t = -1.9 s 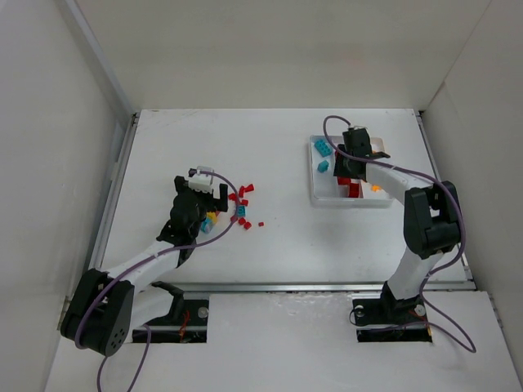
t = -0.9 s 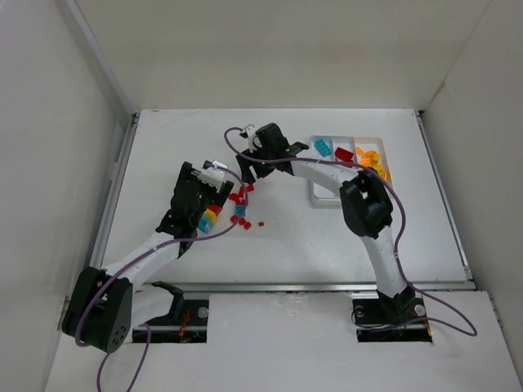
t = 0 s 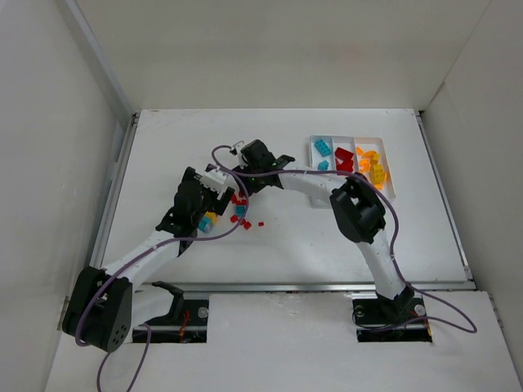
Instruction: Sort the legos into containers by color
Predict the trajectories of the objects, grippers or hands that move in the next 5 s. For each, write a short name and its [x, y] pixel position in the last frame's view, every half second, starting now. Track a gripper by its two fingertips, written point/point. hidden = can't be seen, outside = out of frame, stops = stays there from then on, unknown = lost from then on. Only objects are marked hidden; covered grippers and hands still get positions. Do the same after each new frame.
robot's left gripper: [197, 179]/[223, 193] [196, 179]/[223, 192] [196, 179]/[223, 192] [196, 179]/[223, 192] [197, 180]/[223, 192] [197, 179]/[223, 192] [197, 179]/[224, 191] [198, 179]/[224, 192] [197, 179]/[225, 192] [186, 187]/[209, 188] [180, 196]/[199, 193]
robot's right gripper: [242, 193]/[252, 186] [248, 188]/[257, 183] [245, 185]/[257, 178] [248, 189]/[258, 183] [247, 186]/[255, 182] [252, 186]/[260, 182] [316, 151]/[326, 152] [341, 167]/[353, 172] [313, 162]/[335, 162] [243, 195]/[259, 185] [232, 184]/[246, 179]

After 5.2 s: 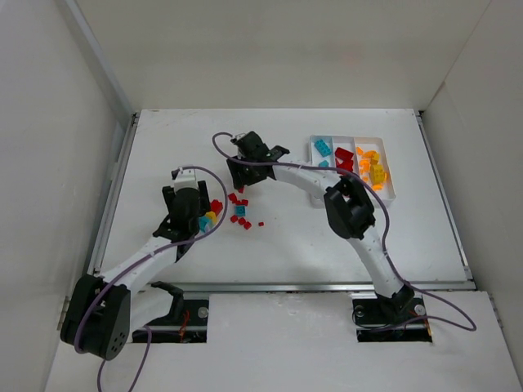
tiny red lego: [240, 191] hidden hidden [270, 185] hidden hidden hidden hidden [350, 169] hidden hidden
tiny red lego: [241, 188] [241, 186] [240, 185] [240, 185] [240, 185] [240, 185] [240, 185] [259, 190] [291, 198] stops
robot's right gripper: [235, 187]/[248, 182] [236, 191]/[242, 189] [241, 190]/[245, 188] [272, 182]/[277, 181] [349, 150]/[354, 151] [343, 163]/[358, 166] [295, 158]/[314, 154] [238, 181]/[252, 174] [233, 189]/[244, 183] [275, 185]/[290, 181] [282, 197]/[294, 193]

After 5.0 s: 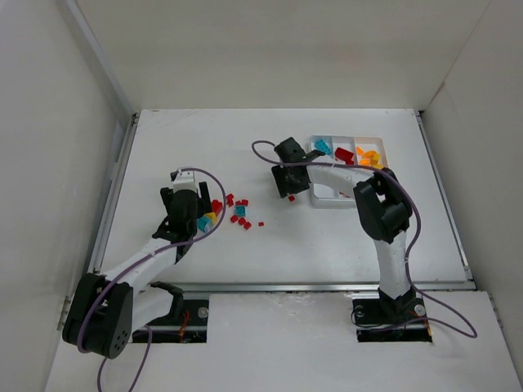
tiny red lego: [292, 198] [292, 198] hidden hidden hidden hidden hidden hidden [346, 167] stops
robot's left gripper: [179, 198]/[202, 195] [179, 198]/[202, 194] [179, 198]/[203, 195] [179, 198]/[203, 195] [179, 197]/[203, 195] [179, 198]/[203, 195] [204, 185]/[226, 198] [248, 191]/[248, 212] [255, 212]/[249, 227] [234, 202]/[234, 215] [200, 194]/[211, 199]
robot's right gripper: [282, 197]/[294, 193] [284, 199]/[292, 196] [289, 202]/[294, 200] [288, 200]/[295, 199] [300, 183]/[302, 182] [351, 160]/[354, 161] [340, 164]/[358, 167] [336, 168]/[355, 169] [306, 180]/[324, 176] [271, 217]/[284, 210] [254, 229]/[266, 224]

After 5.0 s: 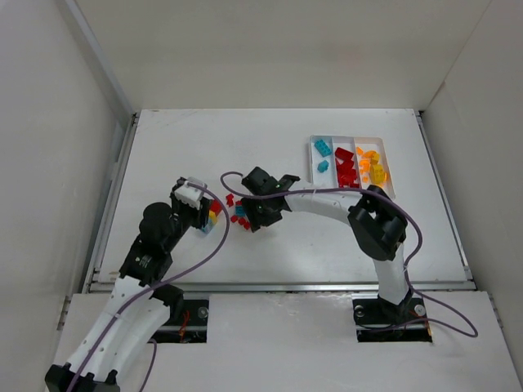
tiny red square lego: hidden [261, 224] [261, 224] [261, 224] hidden hidden hidden [346, 162] hidden [346, 162] [346, 162]
robot's left gripper: [200, 194]/[211, 199] [192, 192]/[204, 195] [186, 193]/[199, 195] [186, 193]/[198, 196] [187, 193]/[200, 195] [195, 181]/[209, 186] [191, 160]/[216, 172] [188, 172]/[214, 184] [184, 176]/[211, 187] [176, 182]/[205, 192] [173, 184]/[203, 193]
robot's right gripper: [254, 229]/[266, 224] [255, 222]/[266, 219] [256, 223]/[263, 221] [260, 222]/[263, 221] [286, 187]/[289, 187] [343, 150]/[346, 151] [342, 149]/[345, 150] [336, 149]/[354, 152] [252, 201]/[268, 187] [245, 231]/[257, 218] [245, 228]/[248, 224]

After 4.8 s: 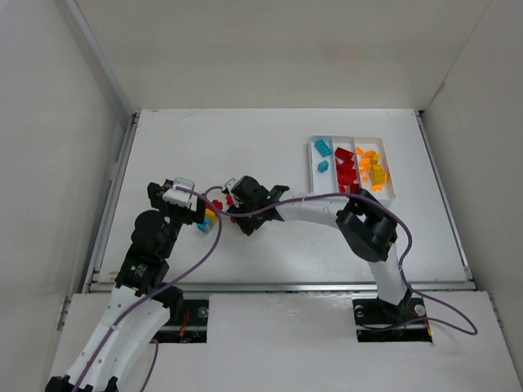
small red lego brick: hidden hidden [241, 221] hidden hidden hidden hidden [279, 155] [293, 146] [296, 152] [297, 153]
robot's left gripper: [173, 184]/[203, 193] [176, 184]/[204, 194] [217, 198]/[232, 221] [244, 204]/[236, 227] [247, 223]/[236, 234] [246, 218]/[242, 222] [257, 207]/[254, 211] [281, 140]/[281, 147] [297, 143]/[298, 151] [297, 149]/[297, 156] [298, 150]/[299, 158]
robot's right gripper: [243, 231]/[252, 223] [249, 221]/[253, 217] [339, 165]/[344, 166] [334, 174]/[348, 177] [339, 162]/[354, 165] [339, 160]/[356, 162] [337, 157]/[354, 158] [308, 142]/[319, 133] [295, 160]/[297, 149] [296, 161]/[295, 153] [294, 159]/[294, 154]

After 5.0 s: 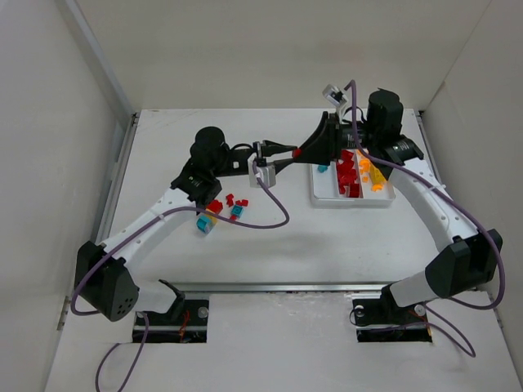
small red lego brick: [297, 153] [296, 152] hidden hidden [351, 167] hidden [351, 167] [351, 167] [351, 167] [351, 167] hidden
robot's left gripper: [298, 150]/[299, 158] [298, 150]/[298, 158] [294, 141]/[297, 179] [248, 155]/[266, 185] [216, 165]/[243, 185] [187, 181]/[218, 185] [167, 191]/[196, 186] [167, 191]/[196, 185] [166, 191]/[194, 185] [166, 191]/[194, 185] [184, 190]/[211, 197]
robot's right gripper: [294, 159]/[294, 154] [294, 155]/[294, 155] [297, 147]/[298, 146] [344, 166]/[347, 166] [343, 163]/[361, 164] [272, 165]/[288, 157] [246, 196]/[256, 190] [246, 203]/[254, 196] [242, 207]/[250, 197] [245, 204]/[247, 202] [320, 148]/[324, 148]

